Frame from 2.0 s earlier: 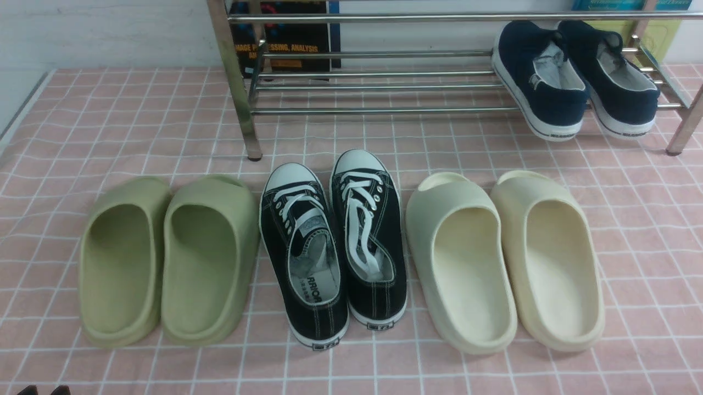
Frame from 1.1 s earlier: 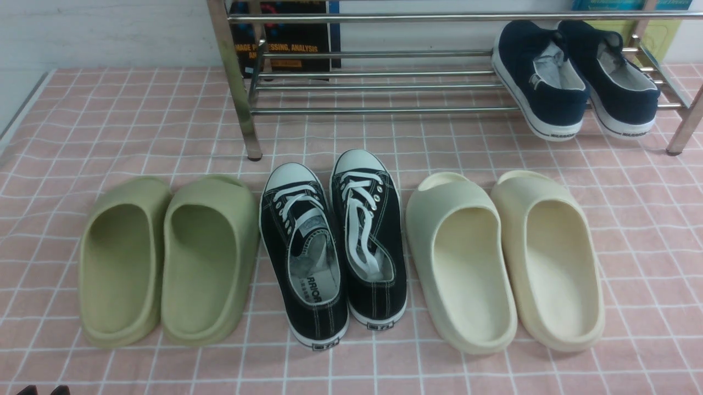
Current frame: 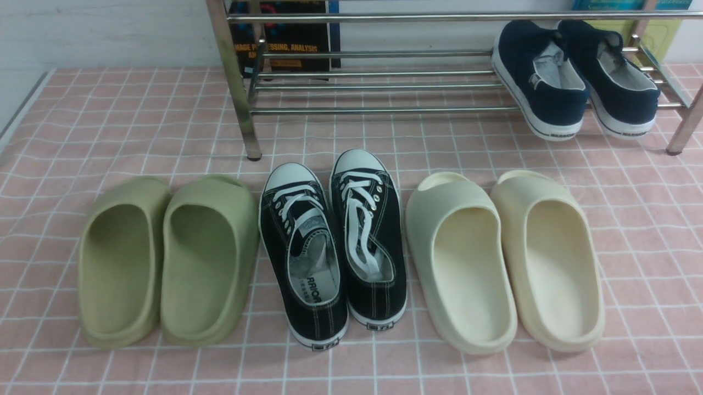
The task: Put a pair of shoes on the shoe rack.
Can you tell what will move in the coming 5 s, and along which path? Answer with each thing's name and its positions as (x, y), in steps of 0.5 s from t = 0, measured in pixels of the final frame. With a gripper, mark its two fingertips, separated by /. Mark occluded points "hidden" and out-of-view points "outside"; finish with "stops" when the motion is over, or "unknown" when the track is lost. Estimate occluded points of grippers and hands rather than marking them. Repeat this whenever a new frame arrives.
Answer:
black canvas sneaker: (304, 256) (304, 256) (304, 256) (306, 242) (316, 175) (332, 121) (330, 91) (334, 88) (334, 88) (333, 91) (328, 83)
robot's left gripper: outside (68, 193)/(68, 193) (252, 251)/(274, 250) (286, 273)/(308, 277) (287, 184)/(288, 184) (327, 111)/(328, 111) (323, 89)/(324, 89) (325, 74)/(347, 69) (328, 96)/(332, 96) (358, 135)/(358, 135) (343, 114)/(344, 114)

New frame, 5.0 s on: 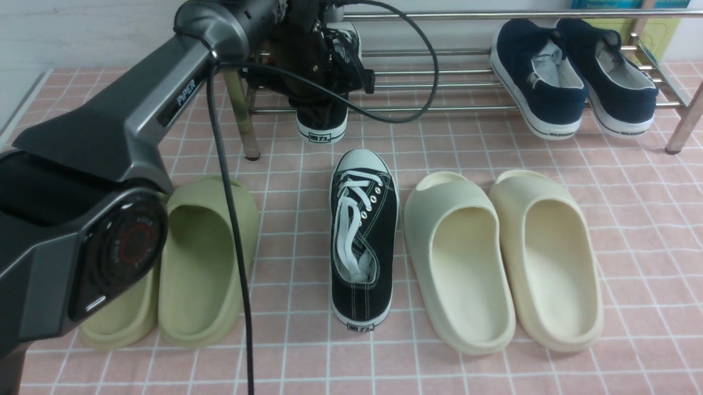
black canvas sneaker: (364, 239) (364, 239) (364, 239) (364, 239) (365, 230) (377, 184) (409, 137) (397, 107) (398, 94) stops
robot's left gripper: (343, 114)/(344, 114) (353, 102)/(354, 102) (386, 137)/(388, 138) (354, 191)/(377, 198) (358, 229)/(379, 235) (390, 139)/(395, 140) (425, 111)/(429, 111) (405, 78)/(409, 78) (415, 77)/(419, 77) (413, 70)/(429, 70) (432, 37)/(456, 40)

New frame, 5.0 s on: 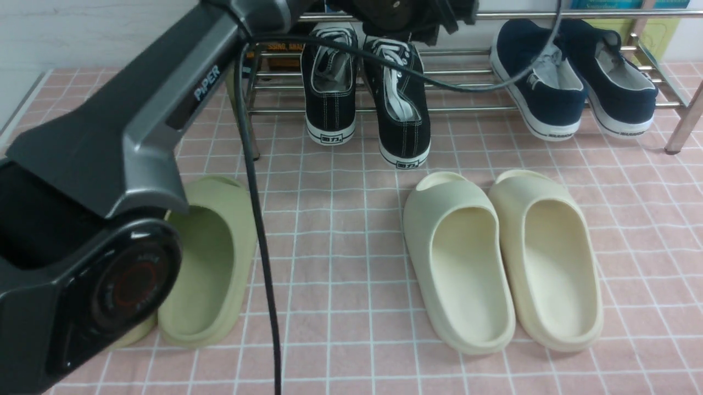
robot's left gripper: (432, 37)/(456, 40) (429, 166)/(429, 166) (410, 136)/(411, 136) (419, 110)/(420, 110) outside outside (79, 378)/(81, 380) outside (65, 329)/(69, 330) (67, 392)/(71, 393) (58, 393)/(62, 394)

